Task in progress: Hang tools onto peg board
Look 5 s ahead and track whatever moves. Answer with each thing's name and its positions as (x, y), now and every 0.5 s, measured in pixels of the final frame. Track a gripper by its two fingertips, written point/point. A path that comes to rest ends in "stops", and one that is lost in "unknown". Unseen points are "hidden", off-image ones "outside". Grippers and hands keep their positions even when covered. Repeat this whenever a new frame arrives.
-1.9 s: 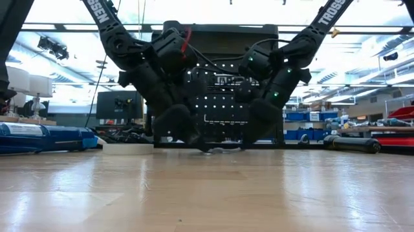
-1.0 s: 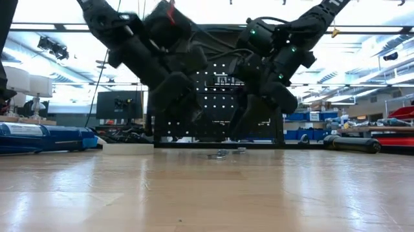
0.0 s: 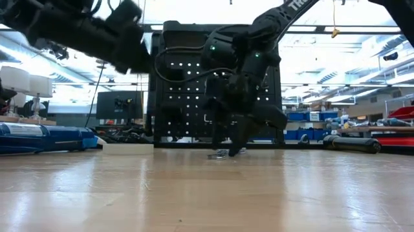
silver combination wrench: (219, 155) (219, 142) (219, 129) (220, 117) (221, 110) (221, 102) (215, 84) (210, 66) (207, 46) (205, 33) (214, 47)
robot's left gripper: (172, 73)/(172, 73) (170, 69)/(170, 69) (170, 71)/(170, 71) (167, 90)/(168, 89) (190, 92)/(194, 91) (202, 103)/(203, 103) (196, 102)/(196, 102) (193, 65)/(193, 65) (195, 39)/(195, 39) (195, 40)/(195, 40) (189, 58)/(197, 54)
robot's right gripper: (234, 154)/(216, 147) (233, 161)/(226, 158) (230, 146)/(229, 146) (231, 120)/(230, 120) (231, 107)/(231, 107) (232, 108)/(231, 108) (234, 78)/(230, 80) (221, 65)/(219, 72) (216, 23)/(215, 32) (216, 25)/(216, 26) (215, 50)/(215, 51)

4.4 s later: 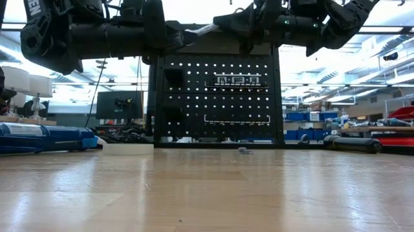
silver combination wrench: (204, 30) (212, 44) (220, 58) (227, 70) (223, 73) (218, 65) (223, 43) (222, 37) (221, 40) (227, 54) (241, 74)
robot's left gripper: (195, 39)/(196, 38) (188, 53)/(195, 49) (206, 77)/(213, 74) (227, 75)/(232, 73) (225, 82)/(226, 82) (222, 72)/(223, 72) (228, 48)/(228, 48) (228, 42)/(228, 42) (227, 46)/(227, 46) (215, 59)/(223, 54) (215, 59)/(224, 55)
robot's right gripper: (216, 23)/(216, 24) (216, 48)/(215, 49) (222, 58)/(222, 59) (226, 65)/(226, 66) (224, 62)/(224, 64) (241, 60)/(241, 64) (242, 63)/(241, 68) (227, 55)/(226, 61) (219, 60)/(218, 60) (222, 65)/(222, 66) (237, 83)/(238, 84)

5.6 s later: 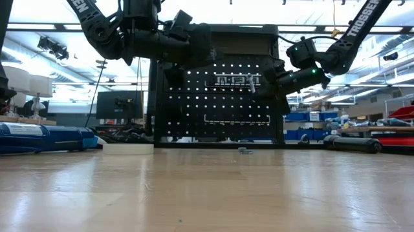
silver combination wrench: (254, 92) (257, 97) (258, 99) (255, 101) (252, 102) stops
robot's left gripper: (215, 60)/(224, 56) (215, 60)/(224, 55) (215, 60)/(224, 55) (216, 61)/(224, 57) (216, 61)/(224, 57) (217, 66)/(225, 61) (224, 63)/(230, 57) (226, 62)/(231, 54) (225, 57)/(231, 52) (219, 79)/(224, 75) (202, 101)/(207, 99)
robot's right gripper: (250, 97)/(250, 98) (253, 101)/(253, 103) (254, 103)/(254, 105) (255, 106)/(259, 112) (256, 109)/(261, 117) (249, 109)/(253, 117) (240, 109)/(244, 116) (234, 105)/(241, 112) (238, 108)/(245, 113) (248, 119)/(255, 121) (235, 146)/(243, 146)

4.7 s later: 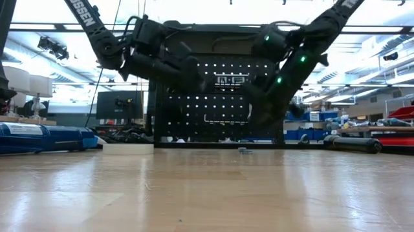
roll of masking tape: (128, 149) (128, 149) (128, 149) (128, 149) (128, 149) (128, 149) (128, 149) (128, 149) (128, 149) (130, 149) (158, 102)
robot's left gripper: (209, 92)/(215, 89) (198, 105)/(203, 103) (174, 84)/(180, 82) (153, 73)/(160, 70) (152, 72)/(159, 70) (155, 82)/(160, 80) (168, 93)/(173, 90) (147, 114)/(150, 109) (131, 134)/(131, 133) (136, 153)/(133, 157) (157, 117)/(156, 118)
robot's right gripper: (250, 130)/(258, 131) (214, 131)/(222, 132) (178, 133)/(184, 132) (153, 127)/(158, 125) (146, 117)/(150, 114) (177, 104)/(181, 100) (221, 111)/(219, 107) (244, 95)/(244, 91) (246, 87)/(247, 83) (251, 94)/(251, 90) (251, 94)/(251, 90)

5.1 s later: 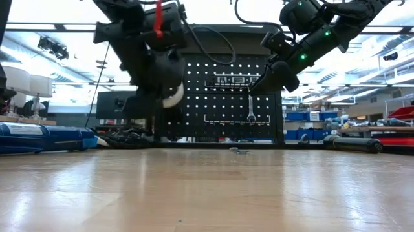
roll of masking tape: (165, 90) (166, 82) (168, 74) (169, 69) (172, 74) (173, 79) stops
robot's left gripper: (162, 103)/(162, 105) (167, 72)/(167, 73) (170, 70)/(170, 71) (171, 77)/(171, 78) (173, 85)/(173, 86) (170, 74)/(172, 85) (197, 87)/(200, 92) (200, 81)/(204, 83) (198, 88)/(202, 91) stops
robot's right gripper: (251, 94)/(251, 90) (251, 94)/(251, 91) (251, 94)/(251, 91) (251, 94)/(250, 91) (251, 95)/(251, 92) (252, 96)/(252, 93) (246, 91)/(248, 91) (226, 130)/(232, 130) (231, 144)/(241, 144) (232, 158)/(241, 157) (233, 151)/(234, 151)

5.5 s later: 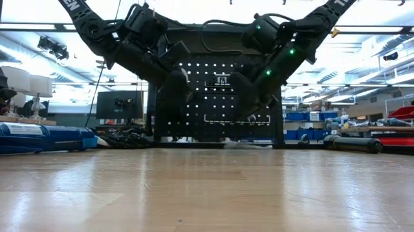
silver combination wrench: (248, 146) (247, 150) (246, 150) (246, 149) (245, 147) (239, 146) (235, 147) stops
robot's left gripper: (200, 98)/(202, 101) (200, 99)/(202, 101) (215, 101)/(218, 102) (222, 113)/(227, 114) (222, 116)/(227, 117) (215, 131)/(216, 137) (213, 129)/(210, 143) (210, 134)/(206, 147) (210, 135)/(206, 148) (212, 137)/(209, 146) (210, 140)/(210, 141)
robot's right gripper: (234, 120)/(234, 120) (251, 138)/(257, 136) (267, 142)/(270, 141) (269, 145)/(269, 145) (270, 153)/(271, 152) (261, 149)/(262, 149) (259, 149)/(259, 149) (255, 147)/(255, 147) (261, 153)/(262, 153) (256, 150)/(256, 150) (256, 150)/(256, 150)

